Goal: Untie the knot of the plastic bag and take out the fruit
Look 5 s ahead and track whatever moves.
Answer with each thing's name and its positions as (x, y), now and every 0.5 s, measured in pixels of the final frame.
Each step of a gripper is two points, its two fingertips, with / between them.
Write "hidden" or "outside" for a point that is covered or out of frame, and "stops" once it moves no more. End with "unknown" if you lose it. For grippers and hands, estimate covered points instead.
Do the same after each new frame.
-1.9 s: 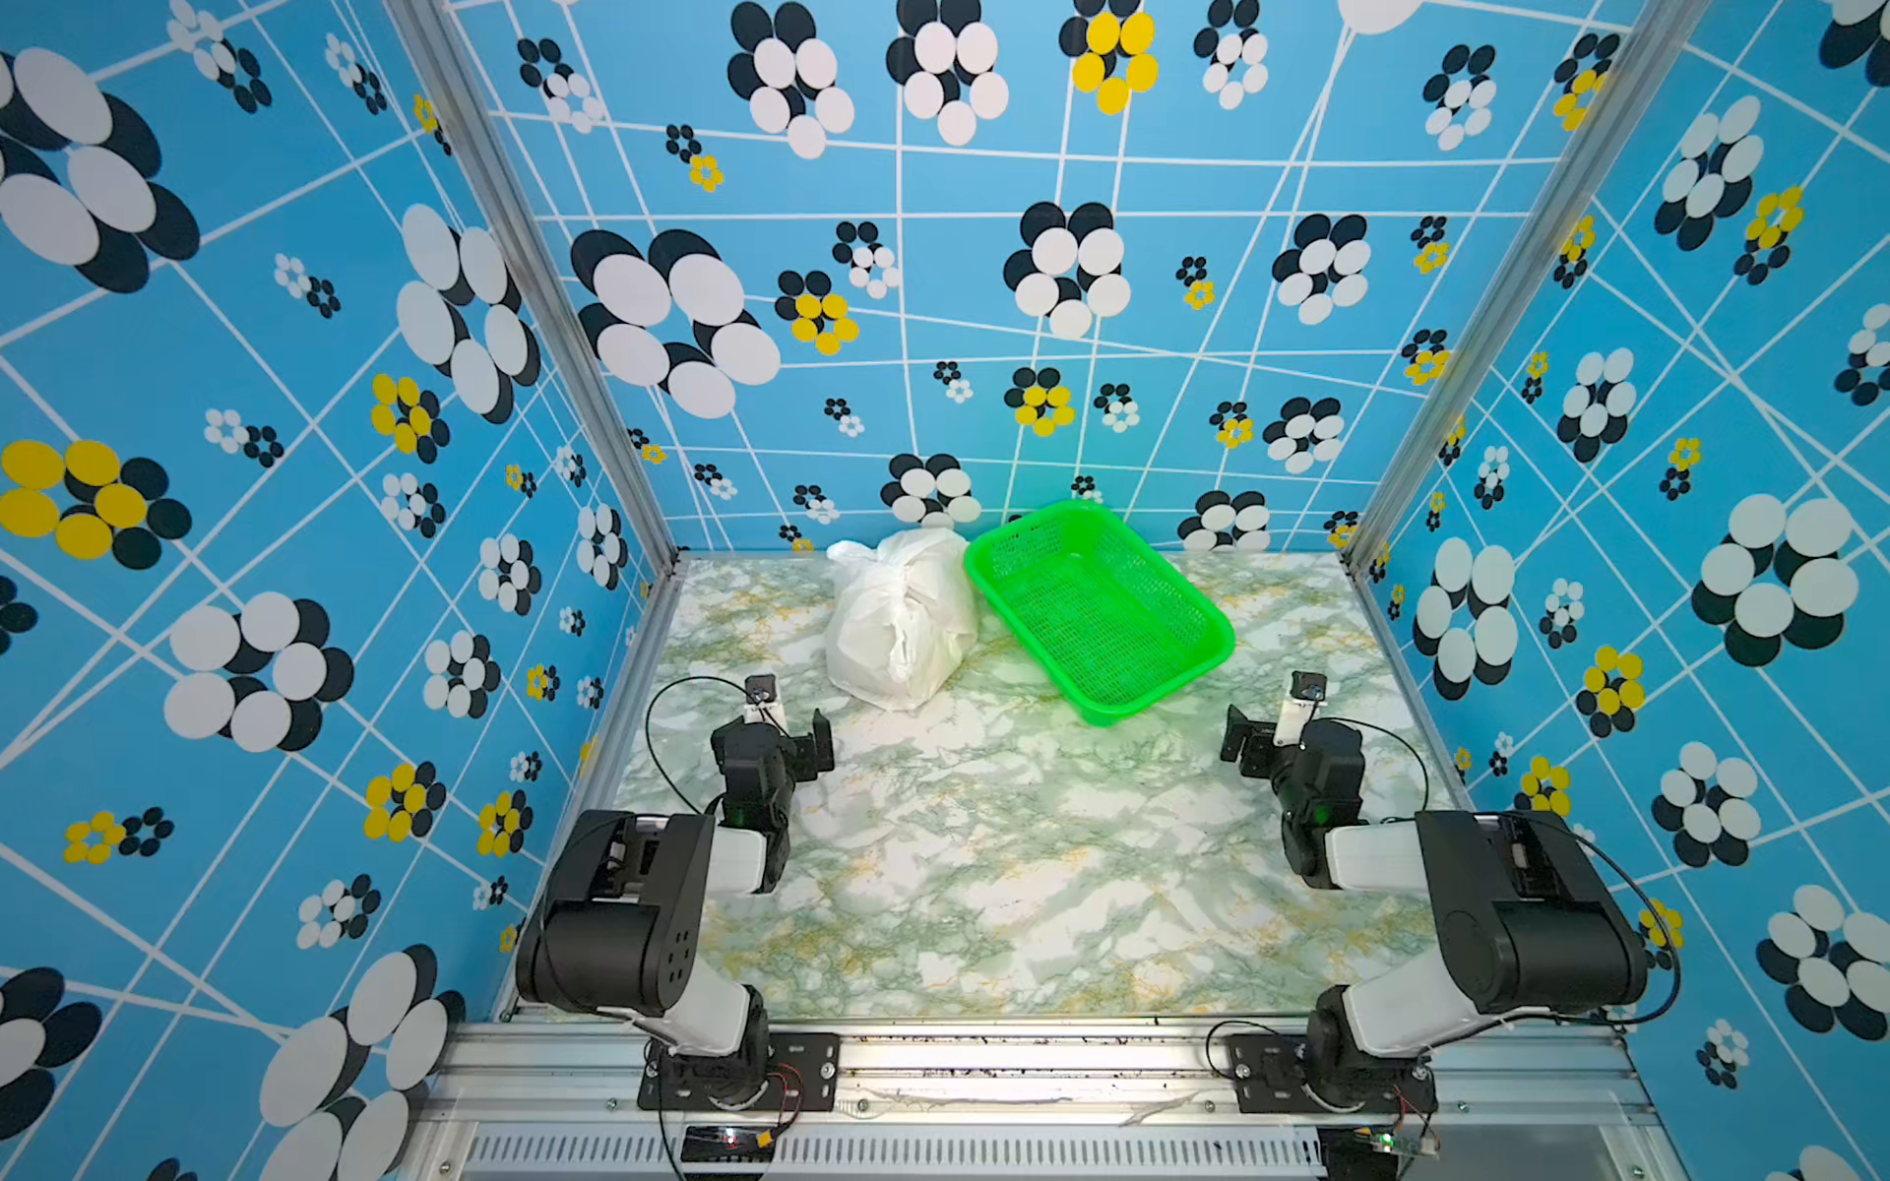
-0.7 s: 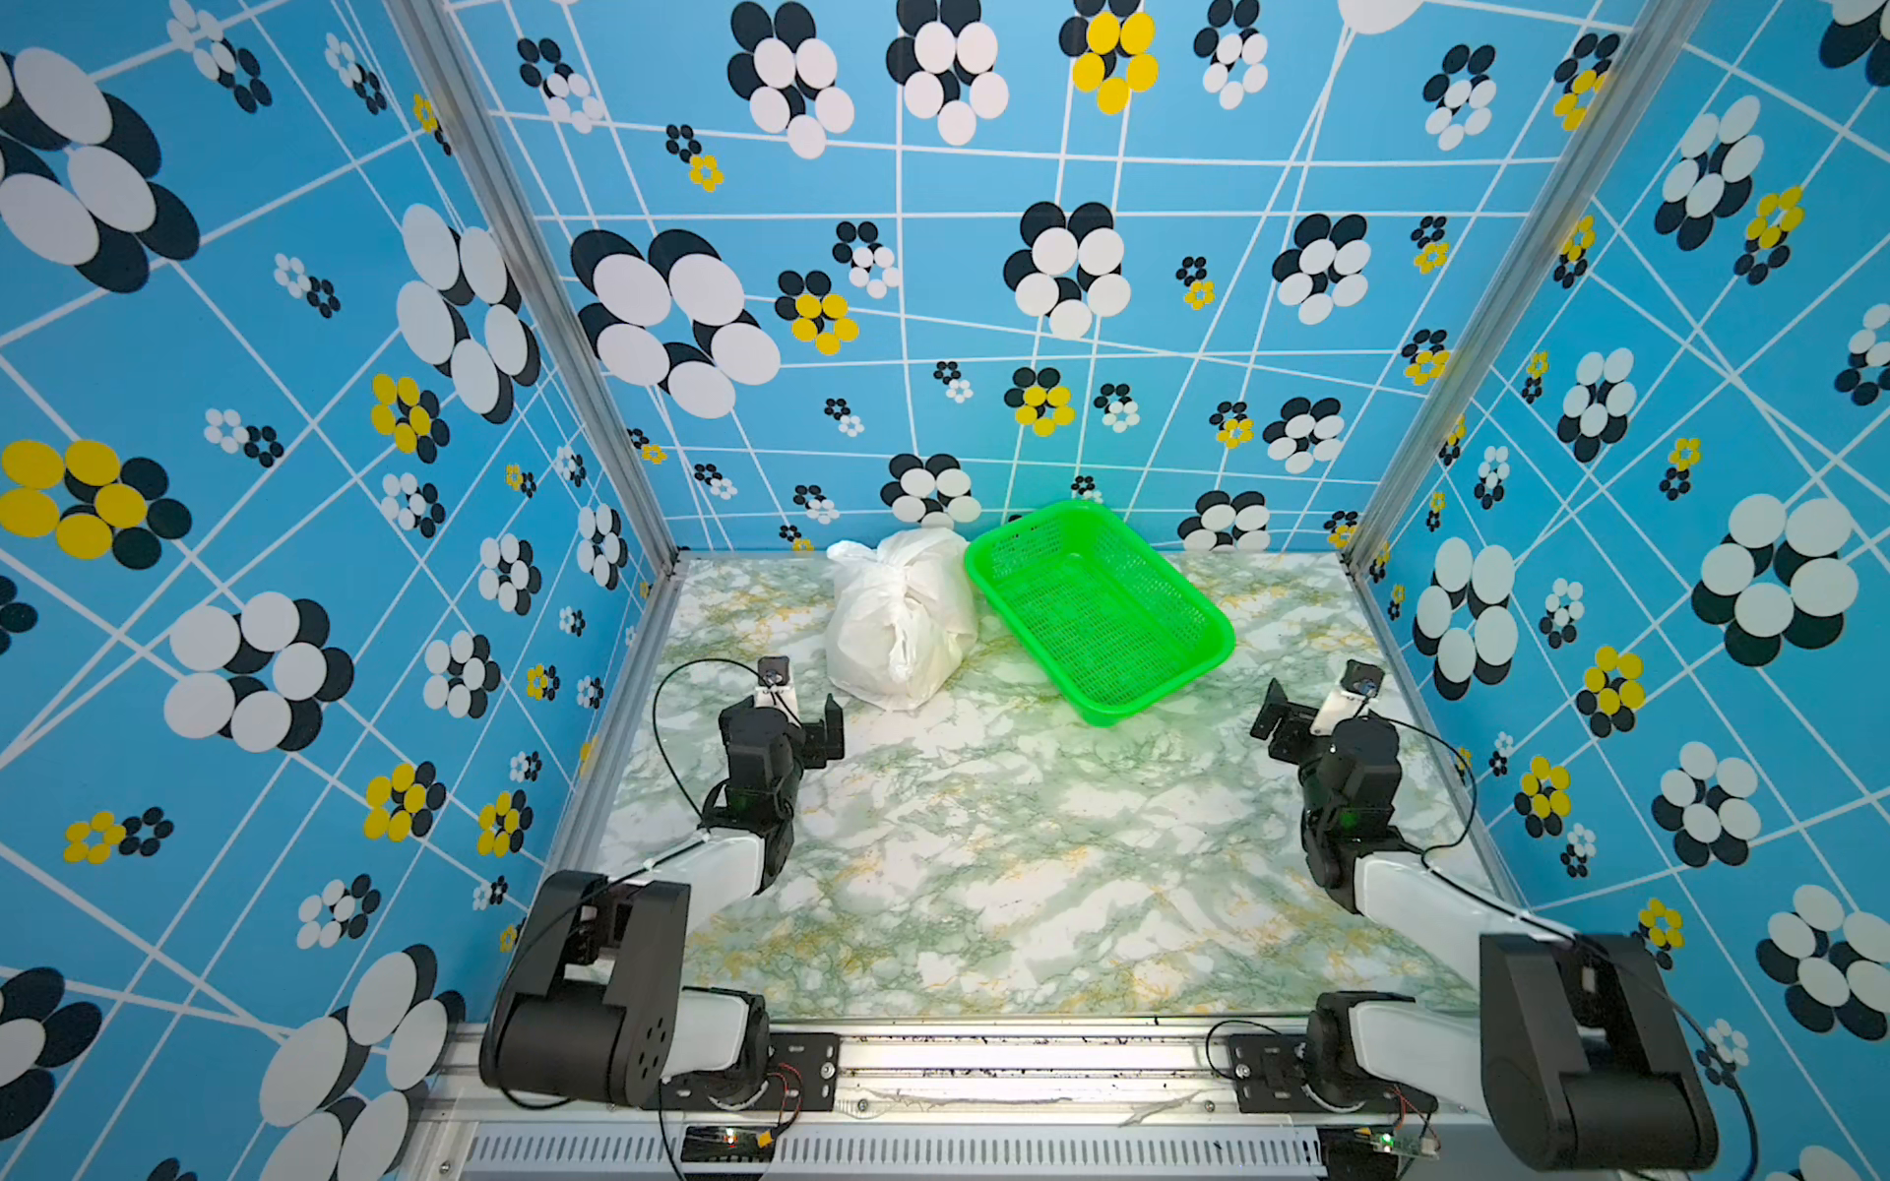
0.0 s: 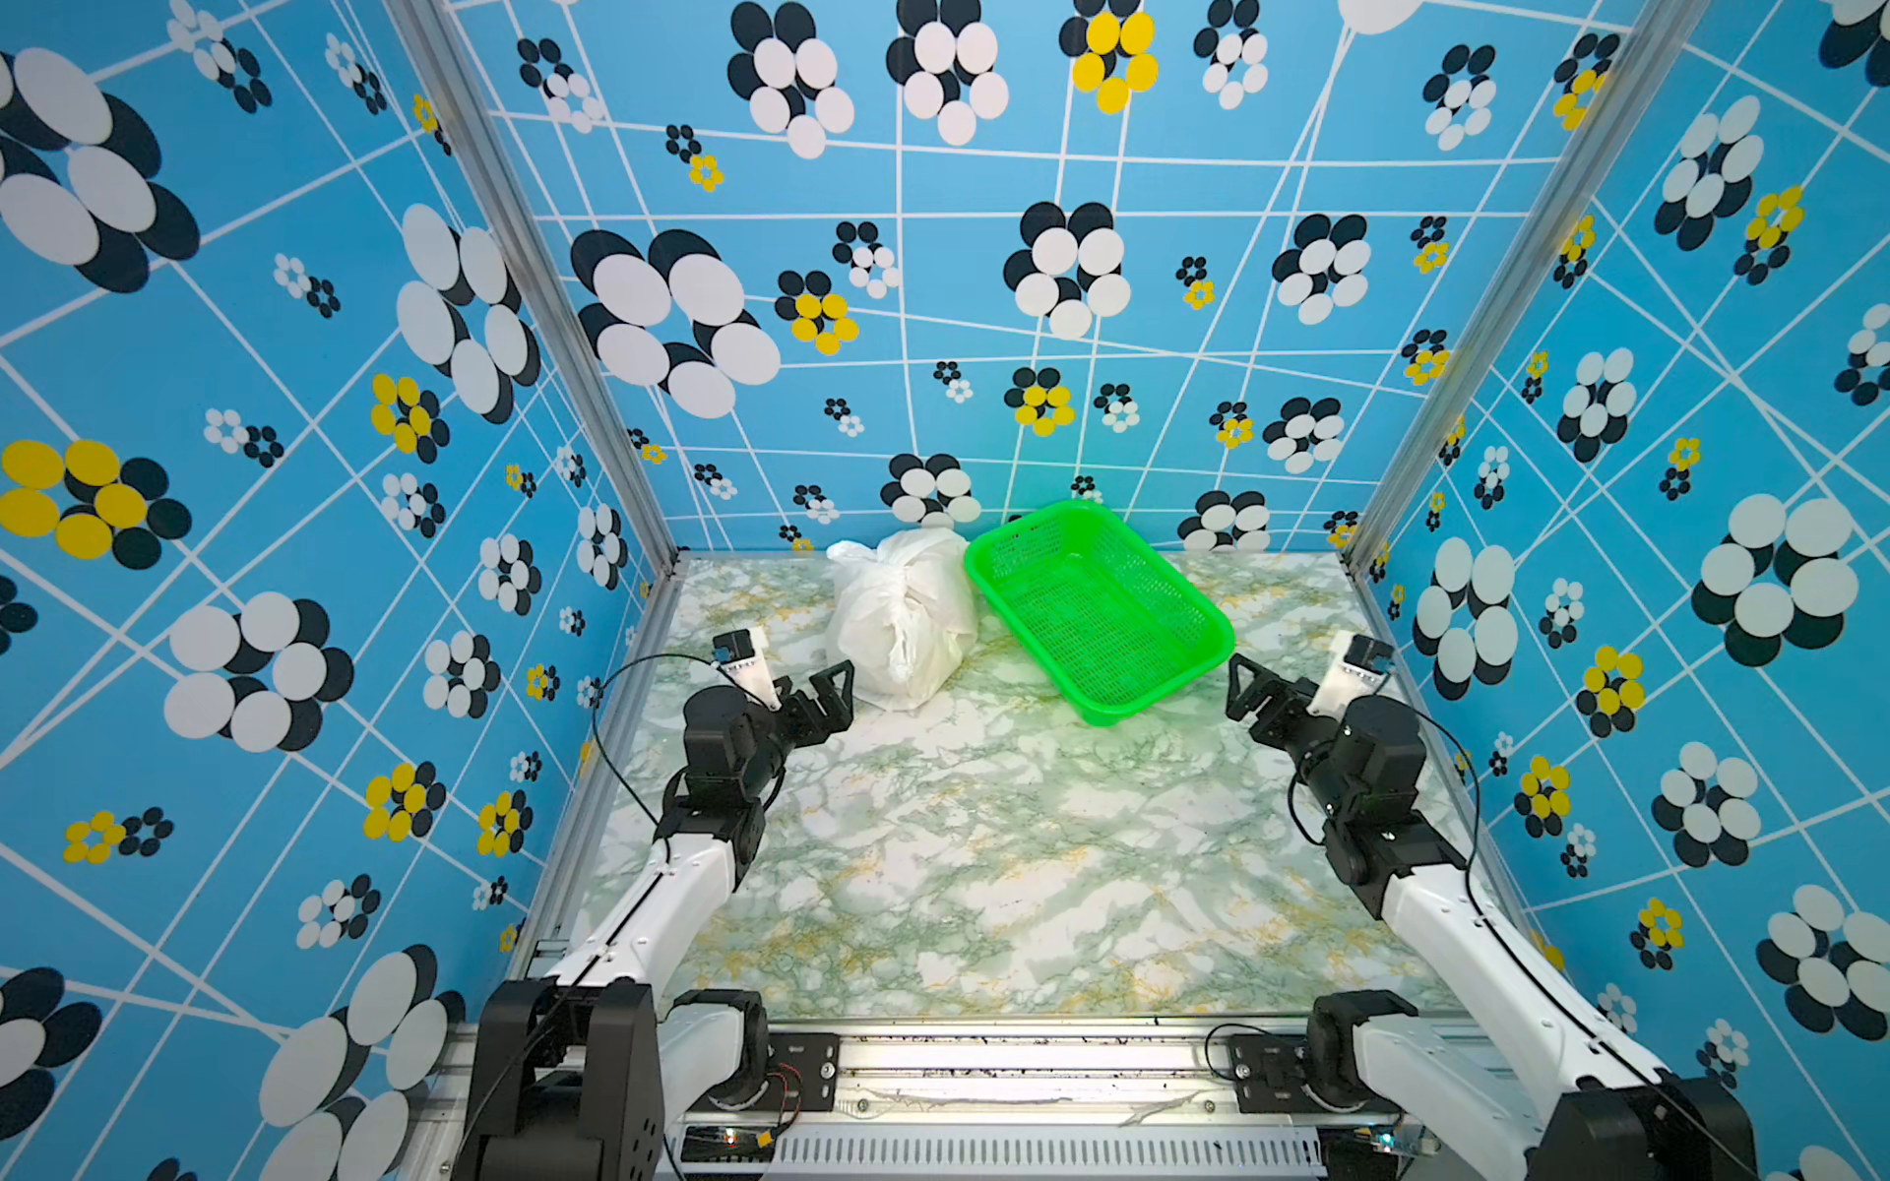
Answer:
green plastic basket: (1099, 608) (1099, 608) (1099, 608) (1120, 612) (1228, 658) (1237, 664) (1225, 667) stops
robot's left gripper: (792, 679)/(851, 666) (817, 650)/(885, 655) (854, 596)/(919, 598) (845, 618)/(911, 621) (835, 621)/(903, 623) (825, 610)/(892, 608) (835, 603)/(900, 602) (839, 608)/(903, 607) (852, 608)/(895, 607) (873, 615)/(874, 615) (844, 596)/(888, 597)
robot's right gripper: (1234, 659)/(1296, 682) (1049, 661)/(1109, 640) (1015, 671)/(1075, 652) (1056, 678)/(1095, 673) (1119, 705)/(1134, 707) (1118, 702)/(1157, 709) (1106, 710)/(1126, 713) (1101, 730)/(1108, 731) (1111, 753)/(1136, 755) (1079, 692)/(1125, 689) (1030, 671)/(1076, 663)

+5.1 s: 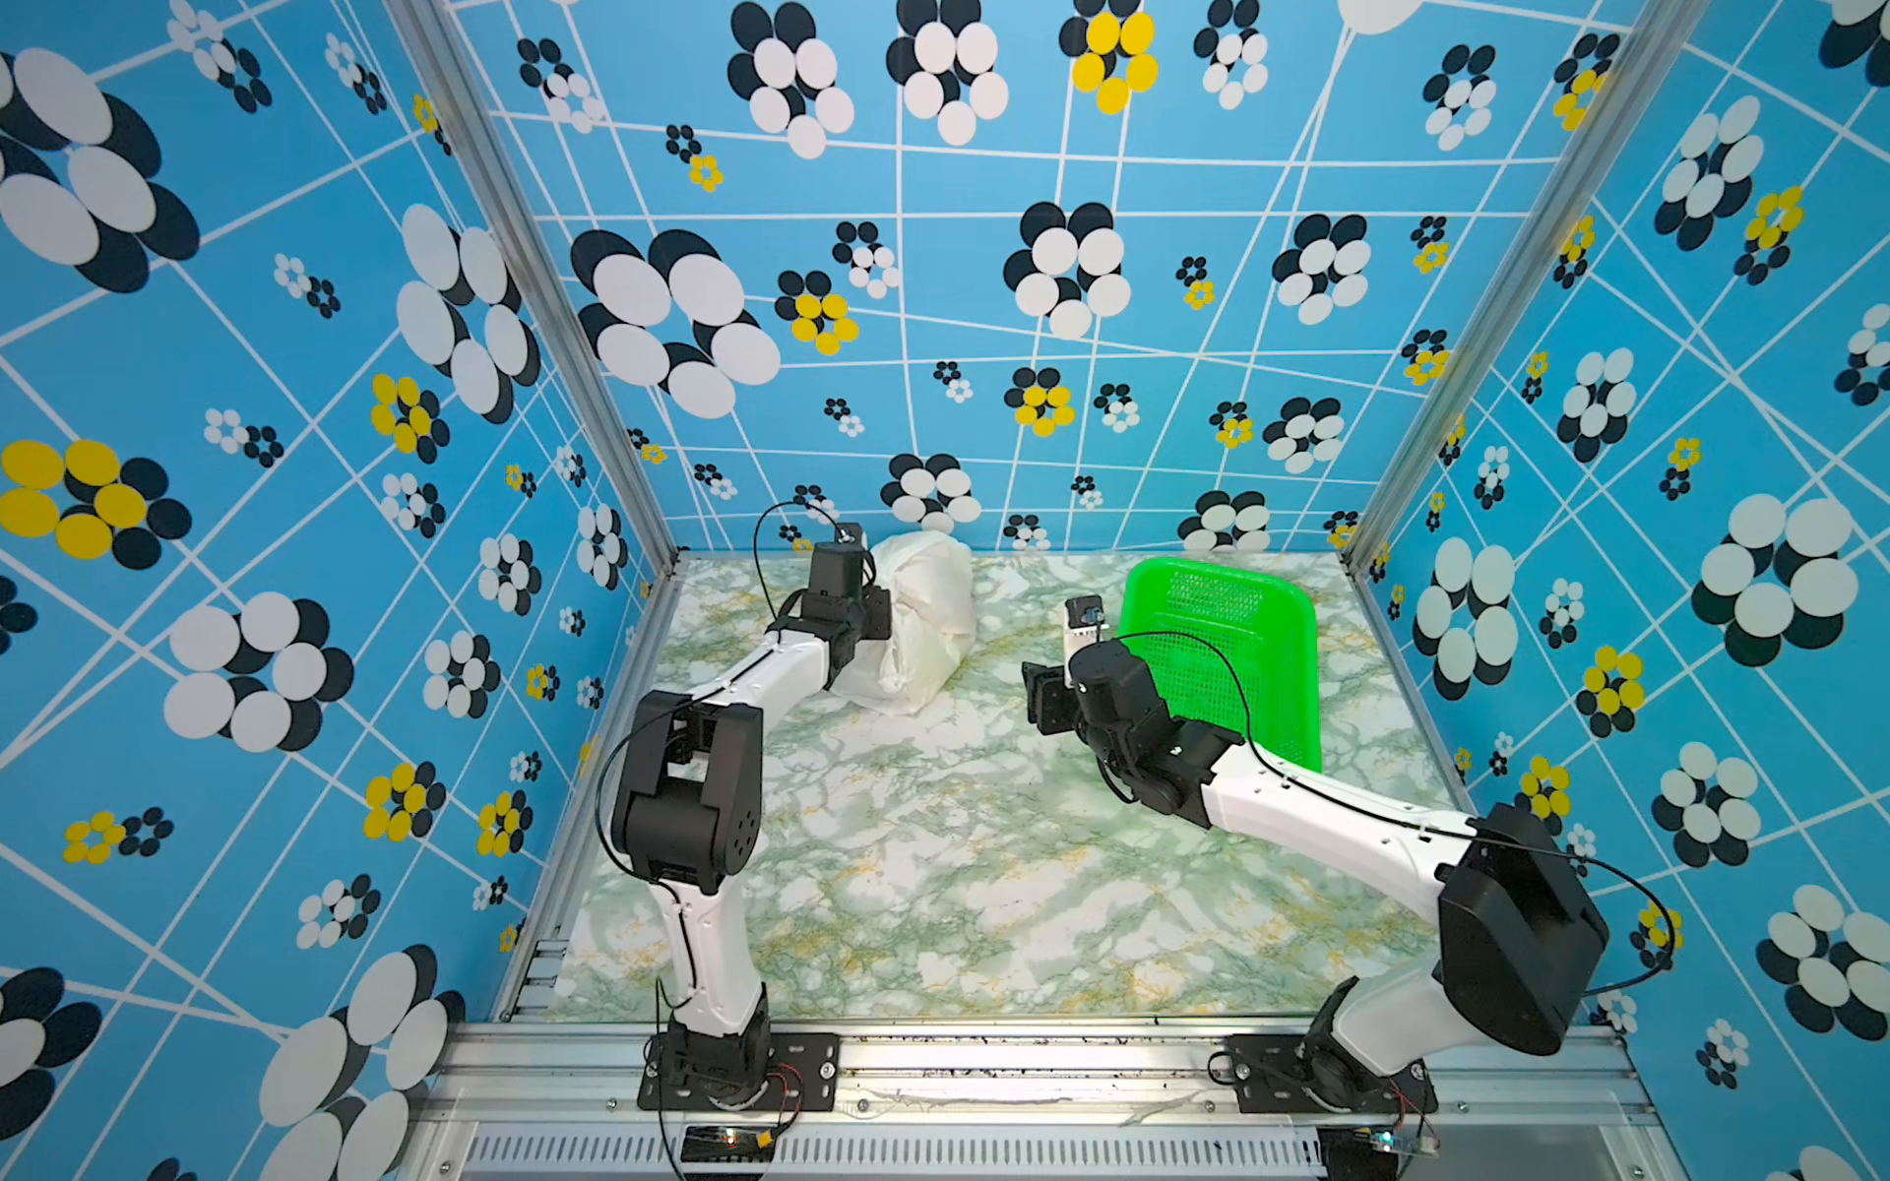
white plastic bag: (910, 620) (918, 647) (942, 709) stops
robot's left gripper: (860, 599)/(876, 599) (902, 637)/(903, 637) (927, 671)/(927, 671) (927, 673)/(928, 673) (915, 671)/(915, 671) (867, 668)/(868, 668) (848, 667)/(910, 679) (867, 669)/(937, 695) (867, 668)/(937, 692) (879, 668)/(930, 682) (883, 673)/(884, 673)
robot's right gripper: (1025, 667)/(1071, 659) (1005, 636)/(1057, 632) (955, 657)/(1012, 642) (930, 637)/(965, 630) (1029, 646)/(1029, 646) (1098, 679)/(1099, 680) (1037, 666)/(1095, 656) (1001, 665)/(1054, 634) (993, 679)/(1045, 638) (985, 674)/(1026, 639) (1042, 642)/(1042, 642)

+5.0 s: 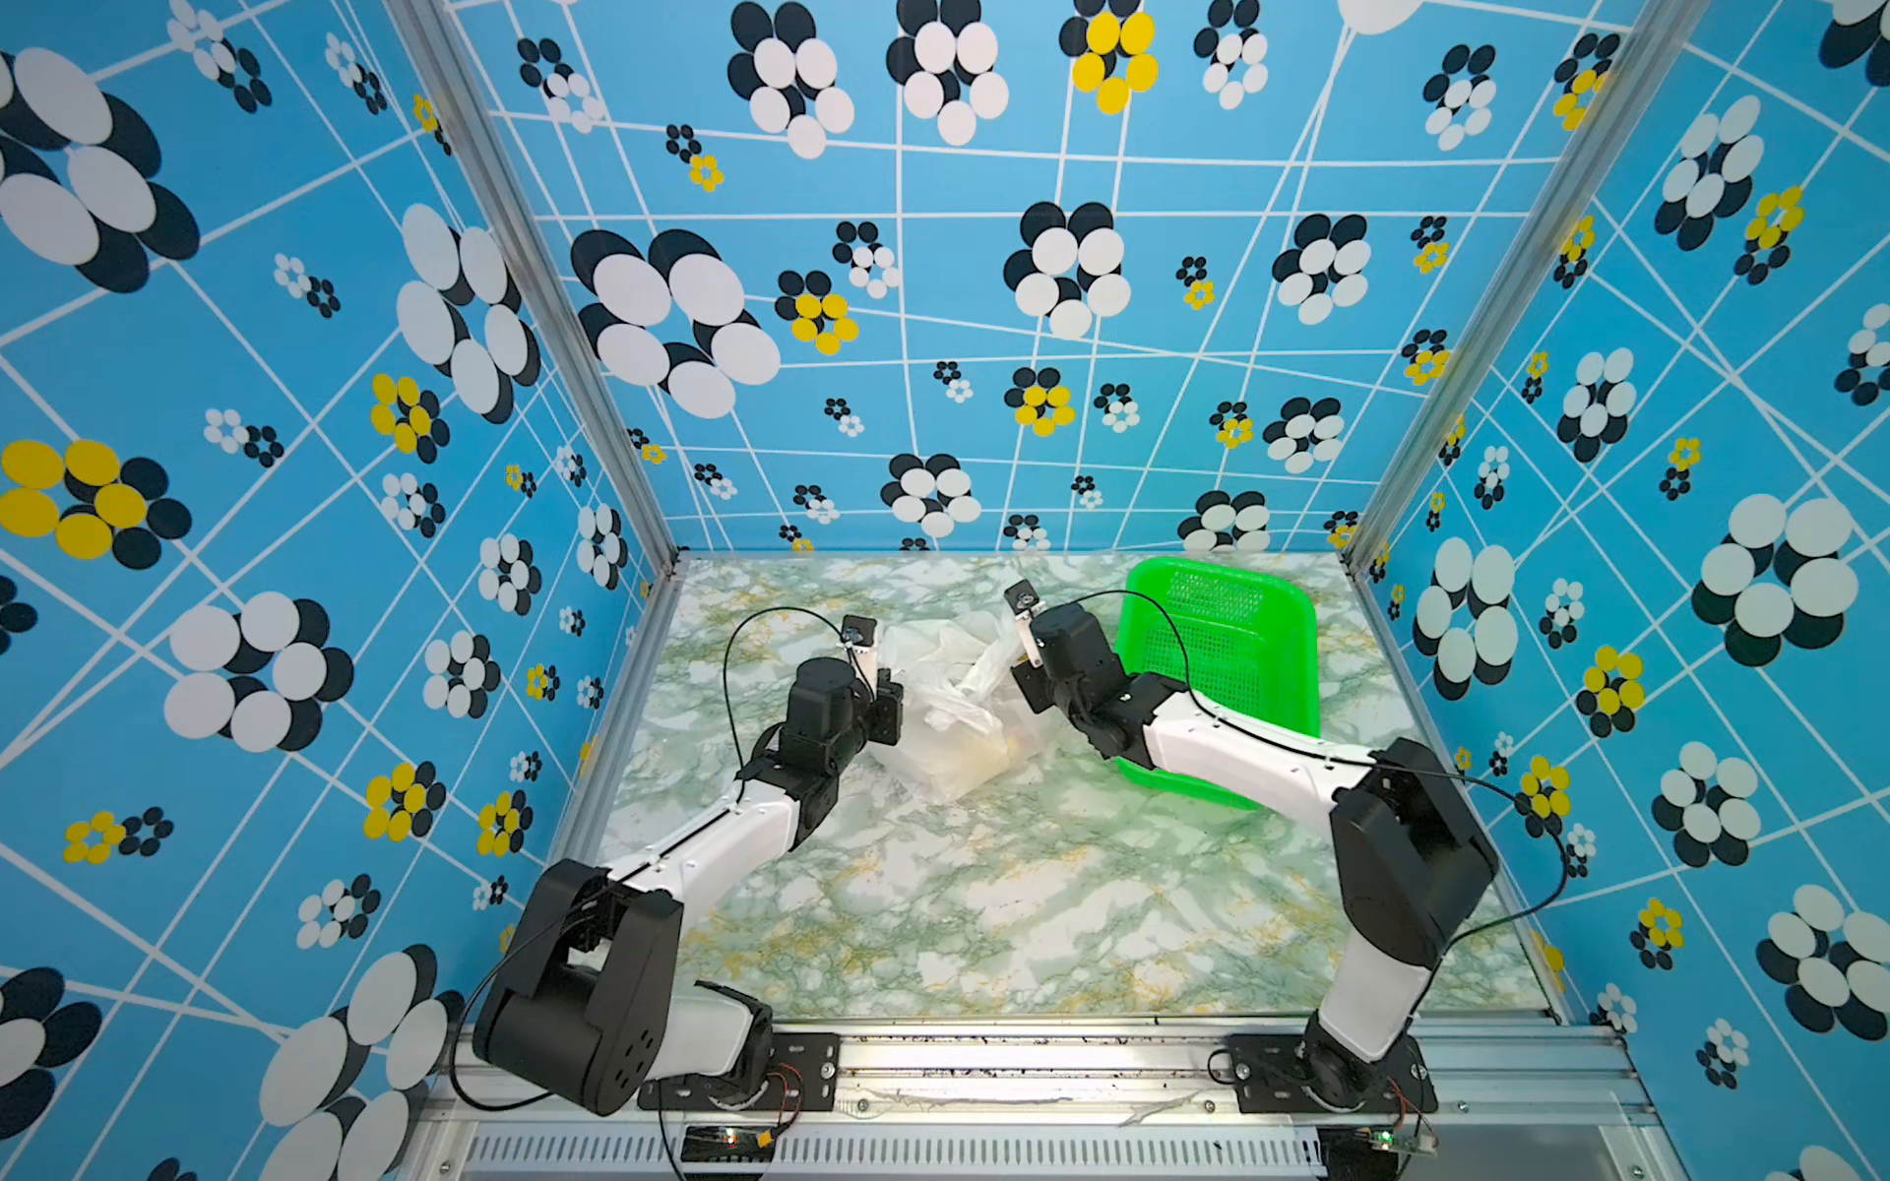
robot's left gripper: (888, 674)/(889, 674) (840, 671)/(847, 671) (854, 692)/(906, 709) (869, 689)/(924, 713) (868, 688)/(924, 712) (868, 689)/(923, 713) (874, 683)/(928, 709) (921, 676)/(968, 712) (973, 614)/(1020, 649) (944, 609)/(1002, 649) (938, 587)/(1001, 623)
robot's right gripper: (1036, 643)/(1037, 643) (1077, 653)/(1106, 647) (1048, 730)/(1103, 693) (1005, 759)/(1056, 699) (967, 687)/(1025, 637) (992, 613)/(1062, 581) (991, 579)/(1060, 552) (1032, 567)/(1035, 565) (1050, 585)/(1052, 584) (1053, 594)/(1056, 593) (1048, 602)/(1051, 601)

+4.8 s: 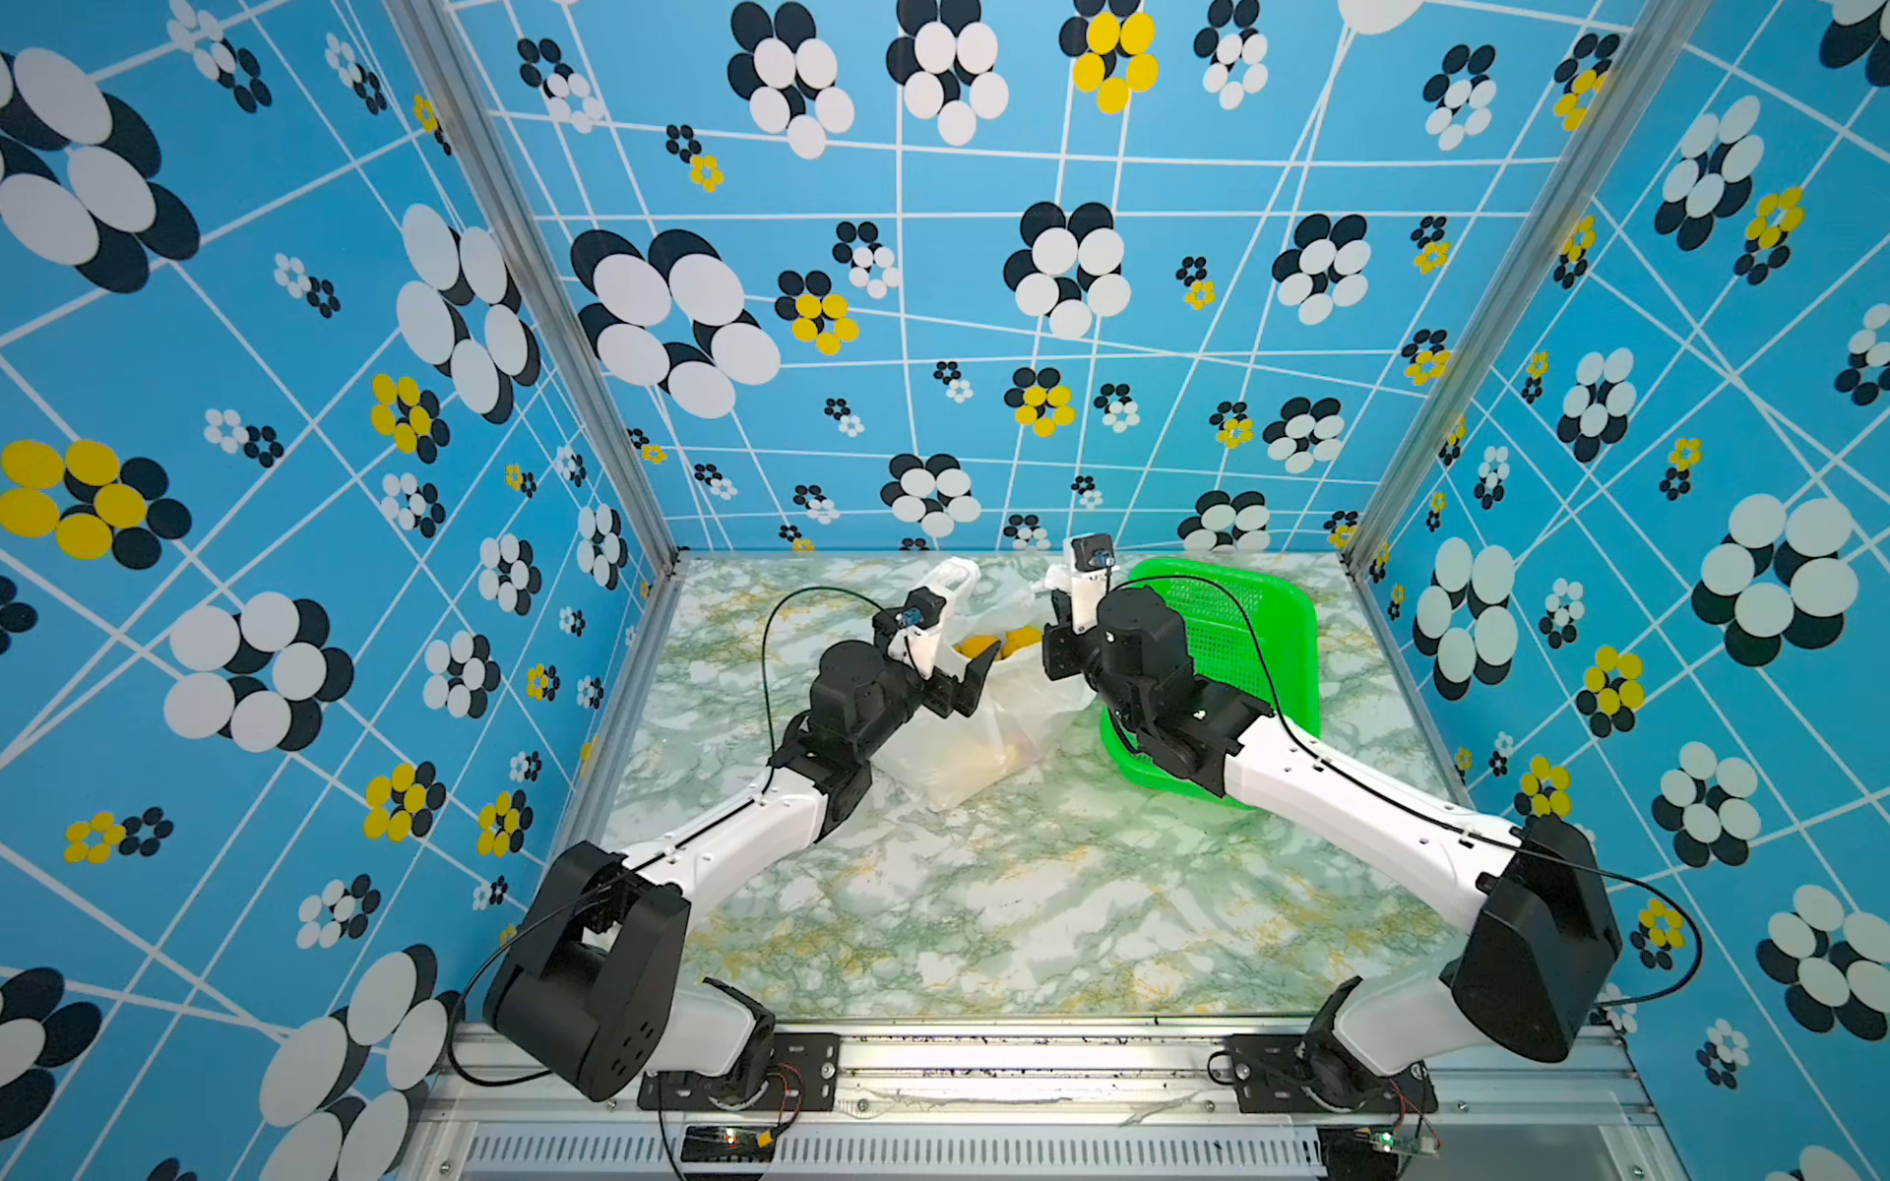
white plastic bag: (969, 688) (969, 688) (969, 688) (972, 691) (972, 691) (972, 691) (972, 691) (973, 689) (969, 614) (954, 633) (939, 652)
red fruit: hidden hidden hidden hidden hidden hidden hidden hidden (1013, 703) (982, 703) (951, 703)
robot's left gripper: (936, 606)/(998, 644) (965, 573)/(993, 589) (956, 564)/(957, 565) (933, 598)/(950, 607) (906, 579)/(972, 608) (917, 554)/(986, 576) (907, 572)/(980, 591) (922, 583)/(985, 601) (910, 456)/(911, 456) (871, 570)/(872, 570) (870, 653)/(923, 677)
robot's right gripper: (1053, 595)/(1056, 595) (1043, 607)/(1045, 606) (1065, 593)/(1067, 593) (1108, 554)/(1109, 554) (1097, 557)/(1098, 557) (1087, 560)/(1088, 560) (1093, 556)/(1094, 557) (1093, 559)/(1094, 560) (1086, 496)/(1087, 496) (1067, 492)/(1067, 492) (1093, 599)/(1118, 611)

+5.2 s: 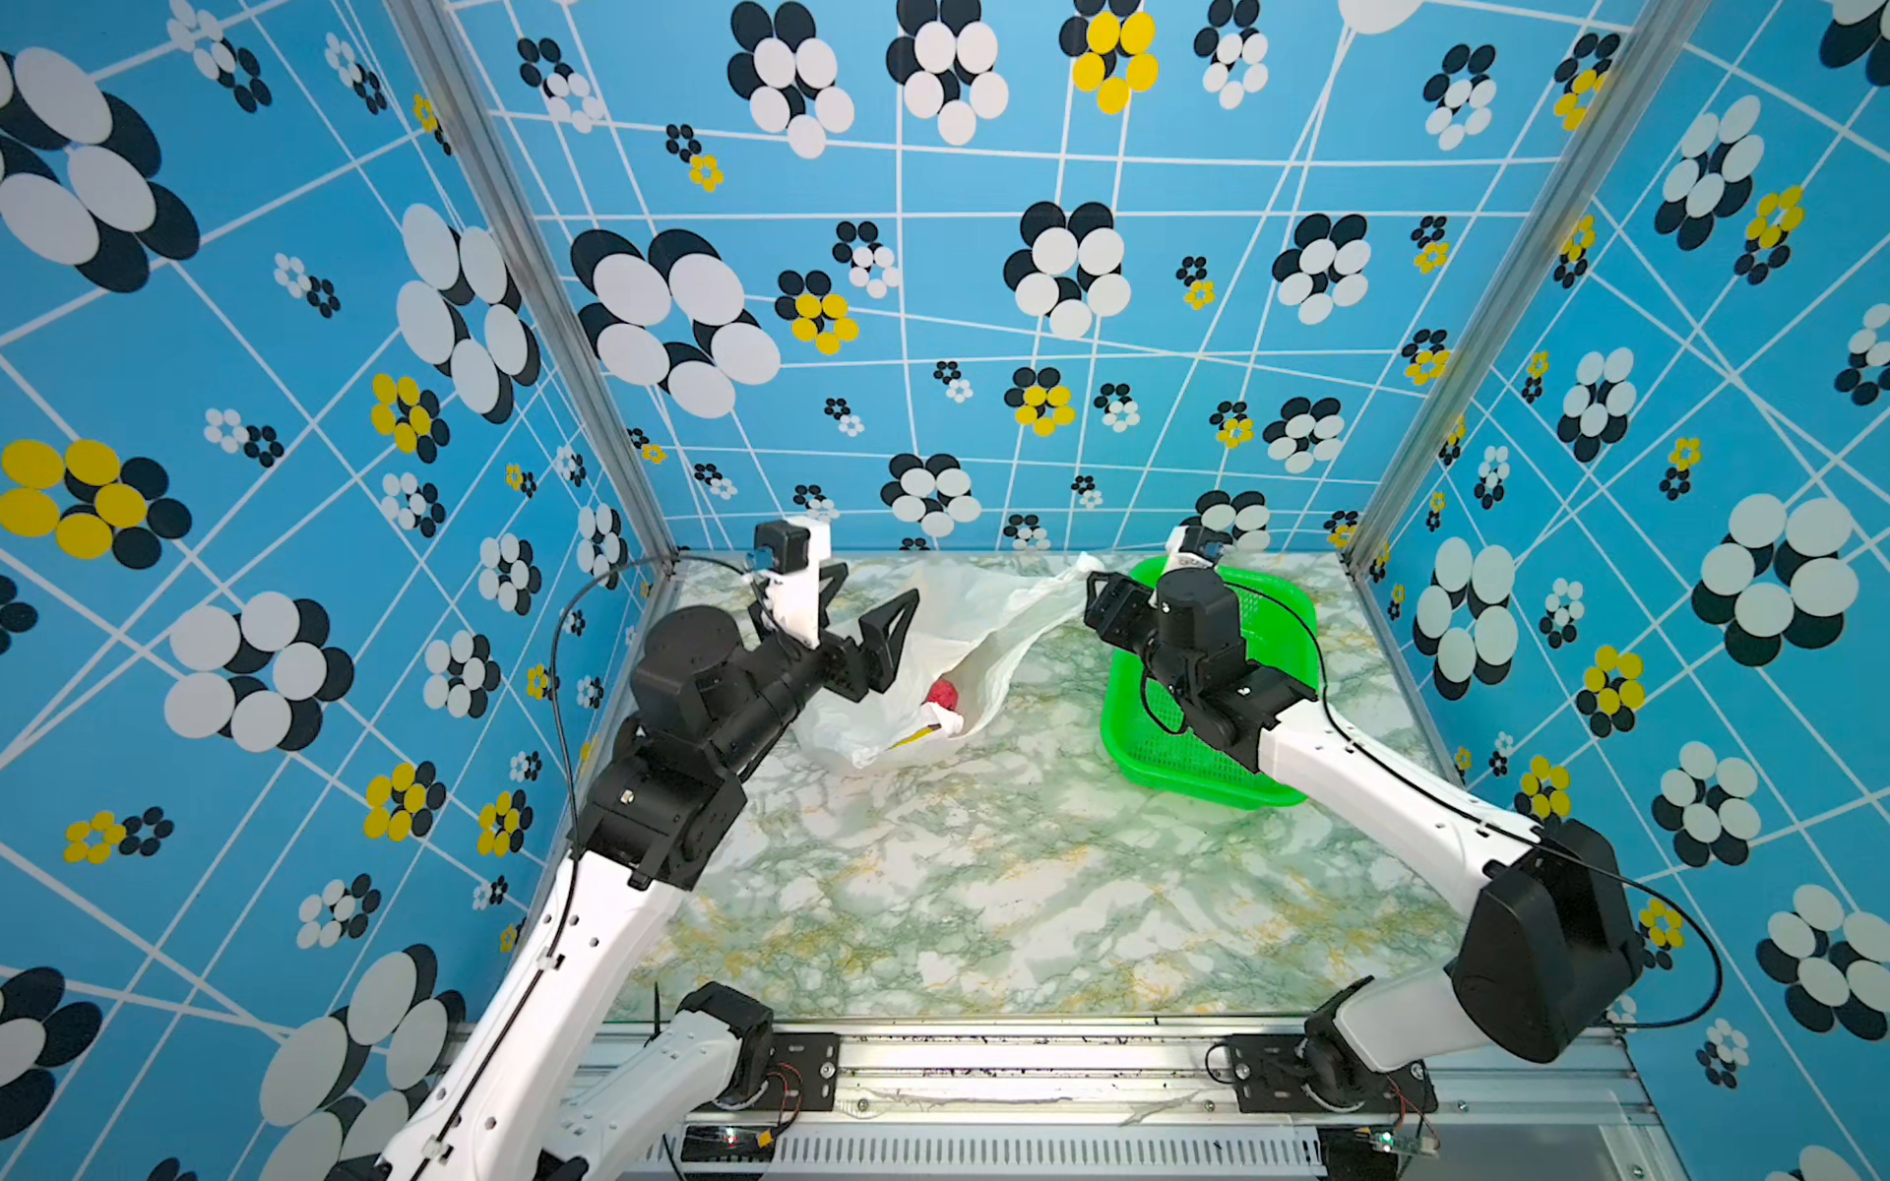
white plastic bag: (936, 655) (939, 660) (942, 664) (946, 668) (953, 678) (961, 699) (962, 714) (963, 726) (964, 727) (969, 729) (945, 738)
red fruit: (942, 697) (949, 694) hidden hidden (944, 693) (953, 714) (972, 738) (983, 759) (983, 759) (983, 759) hidden
round orange fruit: hidden hidden hidden hidden hidden (955, 666) (962, 676) (969, 688) (972, 688) (972, 688) (921, 709)
robot's left gripper: (851, 571)/(917, 596) (907, 606)/(973, 626) (920, 653)/(985, 677) (910, 676)/(958, 697) (930, 641)/(931, 641) (922, 612)/(923, 613) (930, 601)/(930, 601) (945, 599)/(946, 599) (947, 601)/(947, 601) (947, 602)/(947, 602) (899, 612)/(899, 612)
robot's right gripper: (1091, 578)/(1136, 598) (993, 670)/(1044, 682) (983, 672)/(1010, 679) (997, 690)/(1016, 695) (1012, 710)/(1026, 714) (1015, 777)/(1029, 778) (1011, 818)/(1040, 814) (1037, 805)/(1061, 791) (1029, 837)/(1050, 816) (955, 767)/(993, 753) (876, 787)/(940, 753)

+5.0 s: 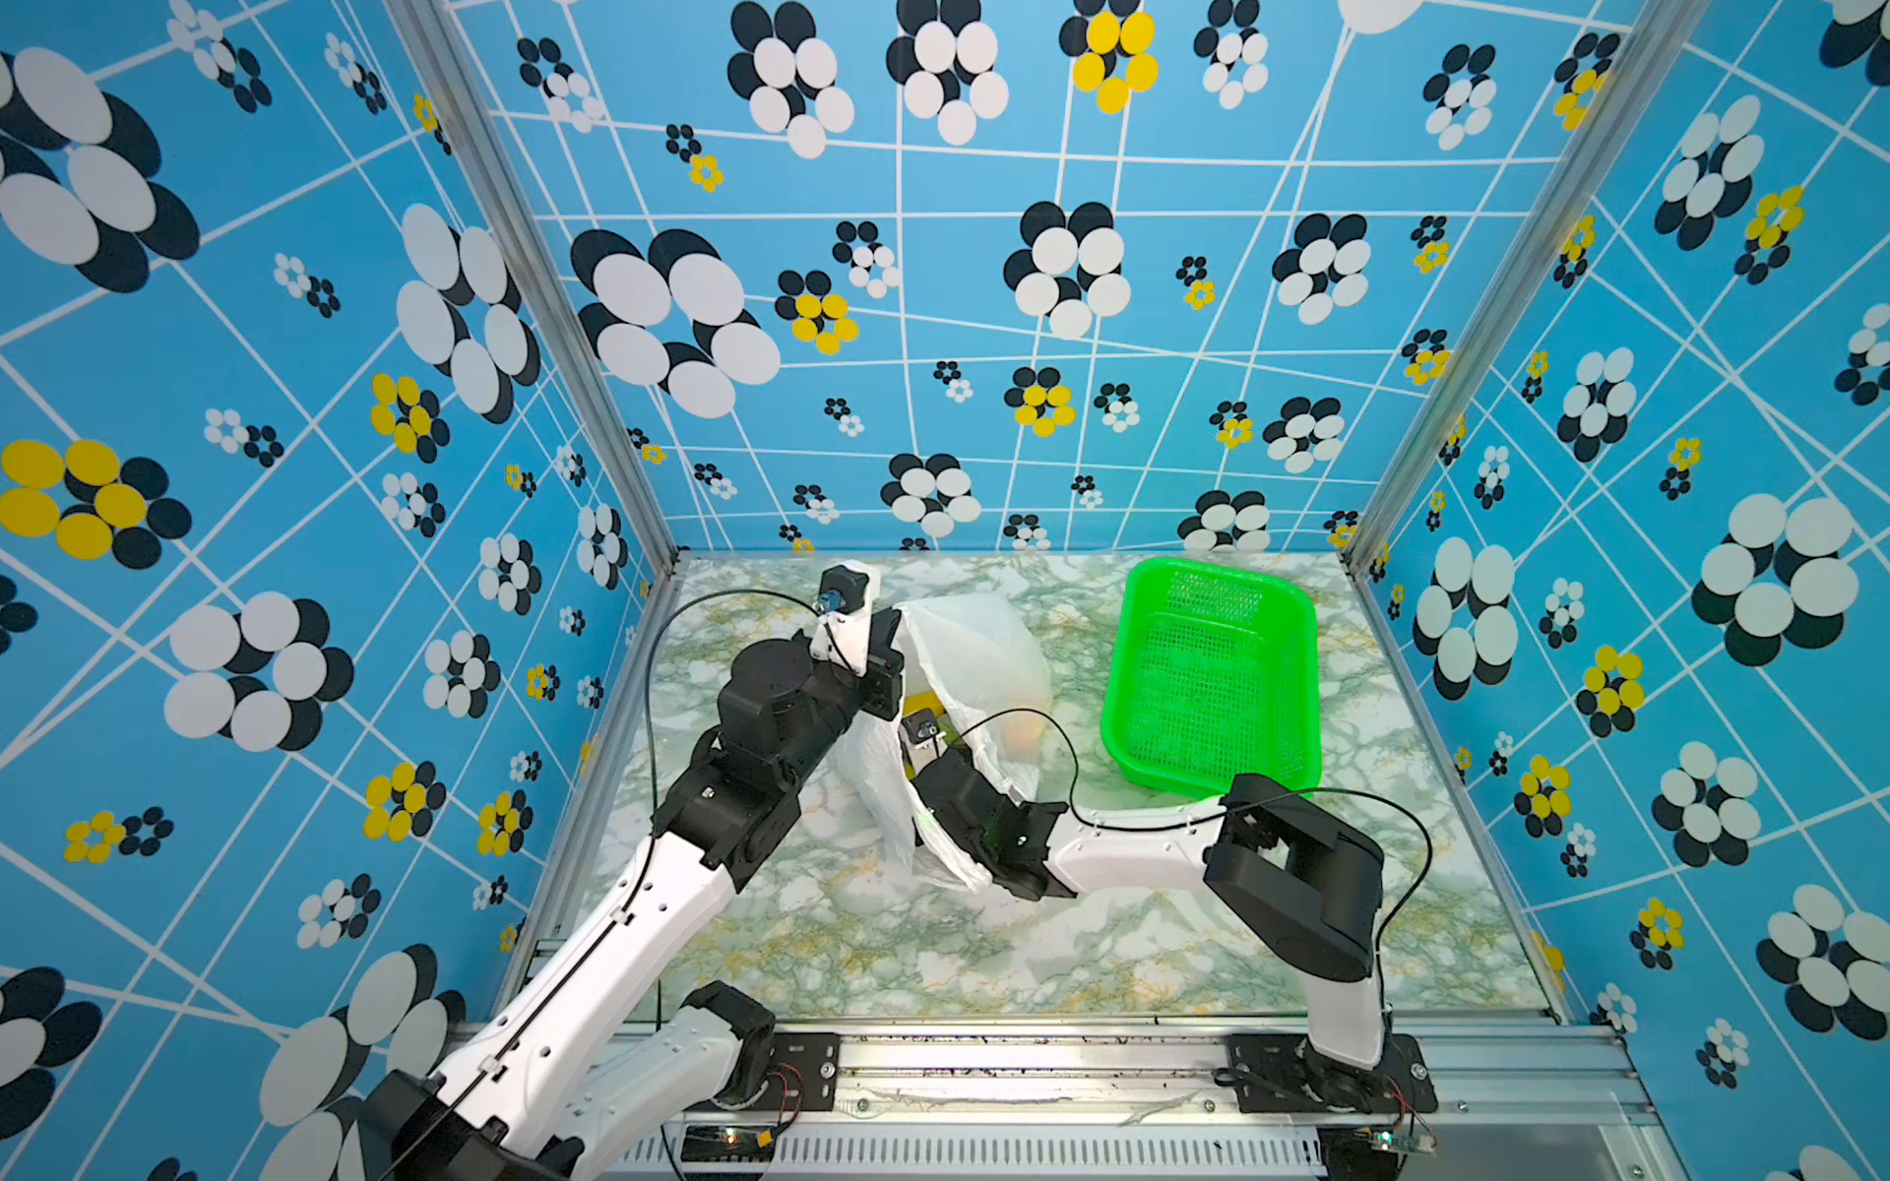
white plastic bag: (945, 738) (966, 768) (974, 768) stops
red fruit: hidden hidden (998, 785) (981, 782) (983, 790) (1023, 770) (1072, 743) (1133, 726) (1213, 726) stops
round orange fruit: (921, 709) (960, 712) stops
robot's left gripper: (899, 612)/(899, 612) (928, 648)/(929, 648) (946, 654)/(946, 654) stops
robot's right gripper: (876, 787)/(940, 753) (947, 768)/(1015, 749) (982, 804)/(1046, 790) (966, 807)/(1005, 791) (955, 802)/(1017, 783) (960, 804)/(1004, 788) (997, 792)/(1039, 768) (1157, 694)/(1206, 683) (1219, 707)/(1264, 725) (1193, 738)/(1236, 756) (1193, 714)/(1244, 734)

